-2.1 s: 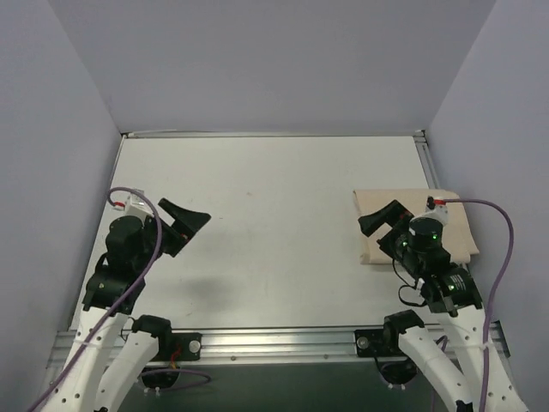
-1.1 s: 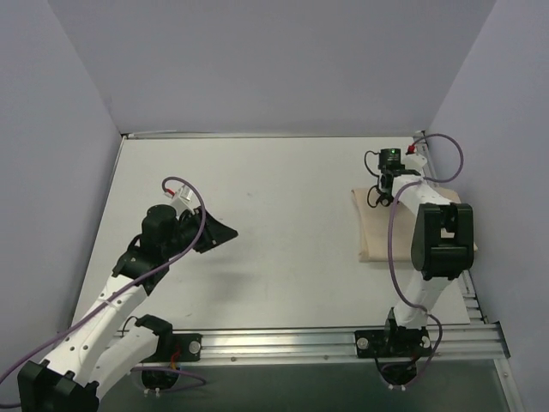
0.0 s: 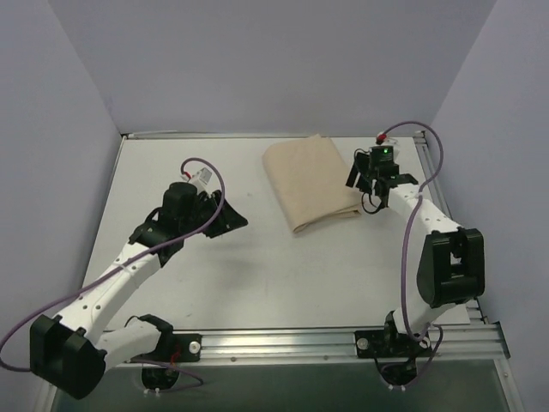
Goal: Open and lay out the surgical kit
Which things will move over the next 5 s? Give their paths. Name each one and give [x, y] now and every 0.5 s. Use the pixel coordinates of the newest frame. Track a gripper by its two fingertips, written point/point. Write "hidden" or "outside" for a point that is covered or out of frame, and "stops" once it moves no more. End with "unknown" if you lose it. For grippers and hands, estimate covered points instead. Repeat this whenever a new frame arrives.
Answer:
beige cloth wrap: [312, 181] [312, 181] [310, 181] [308, 184] [291, 187] [264, 191] stops
robot's left gripper: [238, 223]/[247, 219] [253, 208]/[263, 204] [250, 205]/[260, 201] [237, 218]/[248, 214] [203, 210]/[211, 208] [182, 216]/[199, 210] [191, 221]/[210, 212] [181, 228]/[202, 219] [193, 229]/[197, 227] [193, 227]/[193, 227] [190, 225]/[190, 225]
robot's right gripper: [349, 181]/[370, 188] [350, 191]/[361, 196] [343, 193]/[353, 197] [349, 199]/[351, 200] [255, 152]/[258, 152] [247, 182]/[268, 180] [257, 185]/[275, 180] [272, 192]/[287, 187] [269, 191]/[286, 186] [274, 195]/[279, 194] [282, 183]/[284, 182]

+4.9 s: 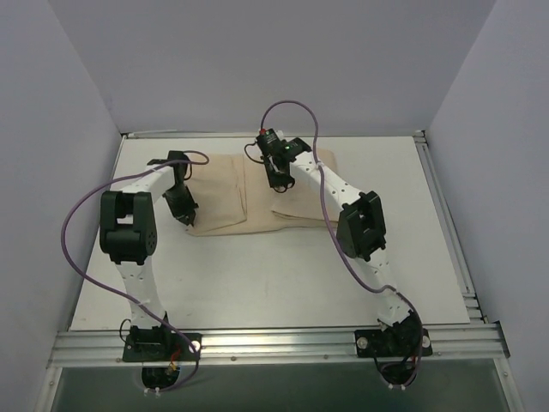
beige cloth wrap: [262, 191] [275, 188] [299, 191] [299, 191] [299, 191] [299, 191] [294, 191] [269, 191] [269, 191] [264, 192] [259, 193]
robot's left gripper: [190, 225]/[190, 225] [187, 224]/[187, 224] [174, 219]/[194, 211] [215, 210]/[232, 208] [229, 211]/[248, 210] [237, 218]/[244, 217] [201, 198]/[201, 198] [101, 205]/[127, 194] [192, 207]/[192, 207] [186, 219]/[186, 219] [178, 220]/[178, 220]
robot's right gripper: [277, 185]/[282, 184] [358, 176]/[365, 177] [347, 176]/[378, 177] [353, 199]/[377, 201] [351, 204]/[375, 207] [350, 201]/[374, 204] [347, 201]/[369, 203] [337, 193]/[359, 196] [348, 191]/[370, 193] [353, 200]/[369, 201] [359, 201]/[361, 201]

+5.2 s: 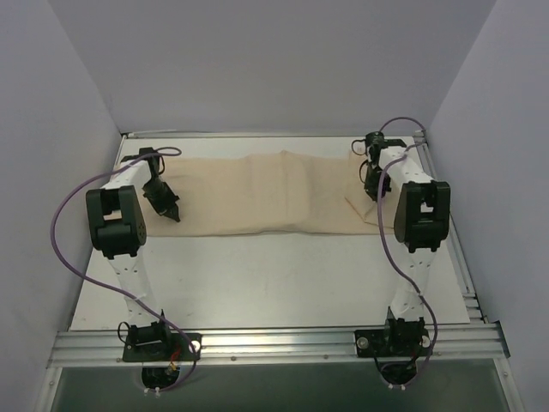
beige cloth wrap: [257, 194] [270, 194] [275, 194] [275, 194] [275, 194] [275, 194] [275, 194] [275, 194] [277, 197] [280, 204] [281, 209]
robot's left gripper: [178, 220]/[178, 220] [178, 222]/[184, 218] [190, 213]/[197, 209] [207, 206]/[214, 201] [209, 208]/[217, 203] [209, 210]/[217, 205] [209, 209]/[217, 205] [209, 209]/[217, 205] [206, 200]/[213, 195] [196, 195]/[204, 189] [195, 197]/[204, 190]
robot's right gripper: [377, 200]/[380, 200] [435, 183]/[465, 192] [349, 150]/[373, 156] [289, 149]/[307, 153] [283, 146]/[298, 147] [278, 153]/[290, 153] [279, 155]/[288, 155] [281, 155]/[284, 155] [282, 150]/[284, 150] [290, 229]/[293, 229] [291, 270]/[309, 265]

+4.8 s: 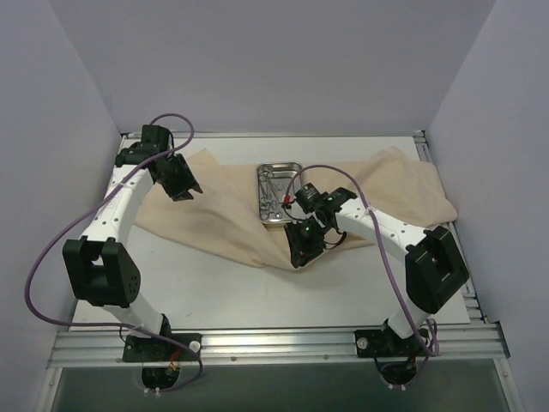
beige cloth wrap: [281, 209] [281, 209] [281, 209] [281, 209] [282, 213] [291, 215] [295, 216] [295, 216] [295, 216] [289, 224] [287, 226]
robot's left gripper: [194, 196]/[201, 191] [203, 197]/[215, 190] [203, 202]/[216, 198] [205, 204]/[216, 201] [201, 200]/[211, 197] [193, 204]/[203, 201] [179, 213]/[189, 207] [170, 217]/[180, 211] [170, 220]/[180, 214] [167, 208]/[178, 202] [187, 197]/[201, 191]
robot's right gripper: [293, 266]/[299, 264] [312, 175]/[343, 180] [346, 159]/[374, 166] [374, 175]/[377, 176] [413, 237]/[431, 248] [360, 188]/[389, 202] [247, 175]/[262, 170] [221, 207]/[241, 199] [221, 216]/[230, 212] [202, 266]/[207, 262] [244, 180]/[272, 175]

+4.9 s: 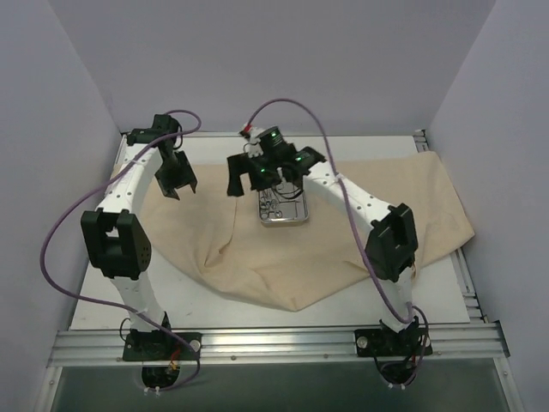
beige cloth wrap: [287, 226] [287, 226] [287, 226] [287, 226] [287, 226] [287, 226] [286, 227] [282, 227] [275, 229] [263, 236] [263, 236]
robot's left gripper: [180, 198]/[194, 192] [224, 194]/[236, 192] [226, 196]/[235, 195] [228, 198]/[237, 198] [230, 202]/[234, 202] [227, 197]/[227, 197] [125, 241]/[125, 241] [96, 245]/[96, 245] [80, 250]/[80, 250] [74, 248]/[85, 231] [164, 209]/[164, 209]
robot's right gripper: [227, 196]/[253, 188] [340, 173]/[369, 180] [362, 171]/[391, 180] [361, 173]/[388, 183] [360, 173]/[387, 183] [354, 176]/[381, 185] [316, 185]/[340, 190] [303, 193]/[326, 196] [305, 205]/[329, 208] [305, 202]/[330, 206] [351, 183]/[358, 185]

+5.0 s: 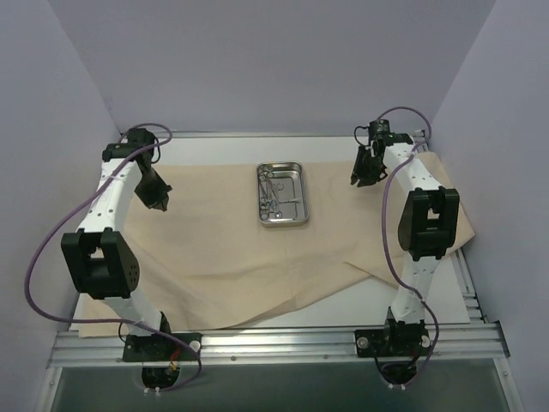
beige cloth wrap: [263, 236] [263, 236] [263, 236] [262, 229] [261, 209] [262, 202] stops
steel tray of surgical instruments: [282, 194] [282, 194] [282, 194] [281, 188] [278, 172] [280, 165] stops
robot's left gripper: [164, 209]/[164, 209] [188, 205]/[188, 205] [192, 208]/[192, 208] [194, 195]/[194, 195] [199, 176]/[199, 176] [200, 169]/[200, 169] [184, 169]/[190, 163] [180, 187]/[189, 183] [181, 199]/[189, 195] [182, 199]/[189, 195] [182, 205]/[190, 201]
robot's right gripper: [352, 183]/[358, 185] [387, 196]/[390, 197] [366, 197]/[368, 198] [358, 189]/[360, 191] [353, 172]/[355, 174] [357, 165]/[358, 166] [361, 157]/[378, 168] [390, 173]/[413, 183] [394, 197]/[419, 202] [391, 214]/[412, 215] [417, 230]/[421, 231]

